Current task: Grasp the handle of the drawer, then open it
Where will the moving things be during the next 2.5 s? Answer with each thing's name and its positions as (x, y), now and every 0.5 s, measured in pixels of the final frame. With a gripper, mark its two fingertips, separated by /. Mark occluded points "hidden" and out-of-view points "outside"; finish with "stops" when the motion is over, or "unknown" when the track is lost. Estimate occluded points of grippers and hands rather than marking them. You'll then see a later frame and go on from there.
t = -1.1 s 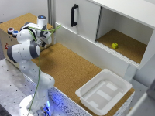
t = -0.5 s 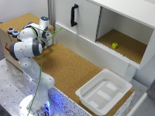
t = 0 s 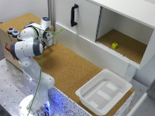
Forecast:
wooden drawer with black handle: (35, 43) (35, 43) (36, 43) (37, 44) (39, 45) (41, 47)
gripper: (47, 45)/(41, 40) (45, 44)/(43, 42) (45, 44)/(43, 42) (47, 45)/(45, 43) (49, 46)/(48, 45) (51, 47)/(50, 46)

